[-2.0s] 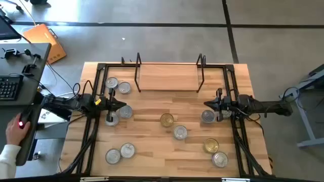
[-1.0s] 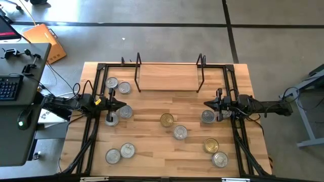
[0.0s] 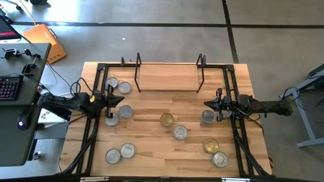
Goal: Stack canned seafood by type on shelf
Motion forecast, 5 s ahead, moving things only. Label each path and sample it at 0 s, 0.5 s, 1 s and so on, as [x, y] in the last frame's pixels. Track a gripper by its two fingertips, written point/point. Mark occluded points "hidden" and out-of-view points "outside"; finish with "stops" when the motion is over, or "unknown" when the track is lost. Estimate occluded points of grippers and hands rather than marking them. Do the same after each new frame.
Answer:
gold can: [167, 120] [167, 120] [167, 120] [167, 119] [168, 118] [164, 121] [160, 111] [157, 88] [155, 75] [151, 72] [149, 71]
robot's left gripper: [125, 98]/[125, 98] [141, 112]/[140, 114] [160, 125]/[158, 131] [168, 124]/[167, 128] [167, 124]/[167, 125] [164, 128]/[164, 128] [161, 119]/[161, 119] [160, 93]/[160, 93] [157, 78]/[157, 78] [161, 74]/[161, 74] [156, 73]/[156, 73]

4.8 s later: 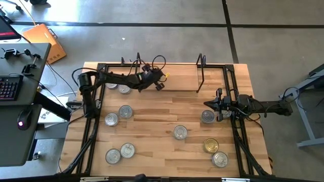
robot's left gripper: [159, 73]/[159, 73] [154, 72]/[154, 72] [153, 72]/[153, 72] [152, 71]/[154, 74] [158, 71]/[160, 74] [156, 90]/[157, 94] [139, 130]/[139, 132] [130, 132]/[131, 132] [125, 114]/[127, 118] [127, 112]/[128, 116] [129, 115]/[129, 116]

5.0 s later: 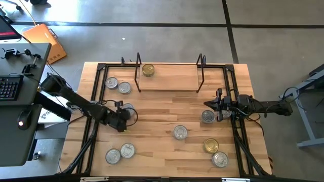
silver can: [128, 110] [136, 120] [142, 124] [146, 122] [147, 121] [148, 119] [151, 121] [160, 115] [167, 97] [171, 84] [169, 78]
robot's left gripper: [129, 115]/[129, 116] [135, 125]/[135, 125] [141, 128]/[141, 128] [146, 128]/[146, 128] [148, 128]/[147, 132] [145, 124]/[145, 125] [150, 127]/[150, 127] [159, 121]/[159, 121] [166, 101]/[166, 101] [174, 88]/[174, 88] [172, 80]/[172, 80]

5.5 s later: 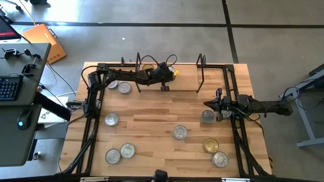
robot's left gripper: [170, 76]/[170, 76] [170, 73]/[170, 73] [170, 74]/[170, 74] [170, 75]/[170, 78] [169, 74]/[169, 78] [172, 88]/[172, 92] [153, 124]/[153, 125] [136, 125]/[136, 125] [117, 101]/[117, 101] [113, 92]/[114, 93] [111, 90]/[114, 93]

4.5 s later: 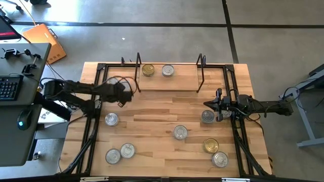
silver can: [112, 83] hidden hidden [112, 83] [112, 83] [111, 83] [112, 86] [115, 94] [126, 106] [143, 117] [157, 116]
robot's left gripper: [113, 92]/[114, 93] [111, 90]/[114, 93] [113, 88]/[117, 91] [113, 84]/[117, 87] [114, 83]/[117, 86] [114, 86]/[115, 88] [115, 89]/[115, 89] [116, 94]/[116, 94] [121, 110]/[121, 110] [146, 125]/[146, 125] [158, 121]/[158, 121]

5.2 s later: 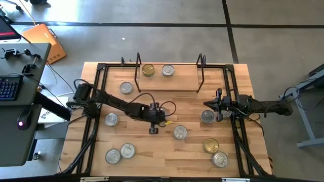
robot's left gripper: [162, 119]/[162, 119] [166, 116]/[166, 116] [168, 114]/[168, 117] [157, 113]/[156, 117] [156, 112]/[156, 116] [159, 111]/[159, 115] [161, 111]/[161, 114] [157, 110]/[156, 114] stops
robot's right gripper: [203, 103]/[203, 103] [204, 101]/[204, 101] [199, 104]/[199, 104] [181, 109]/[181, 107] [175, 117]/[175, 107] [171, 117]/[171, 108] [169, 118]/[170, 108] [171, 117]/[171, 108] [172, 115]/[174, 106] [169, 116]/[171, 106] [167, 116]/[168, 106]

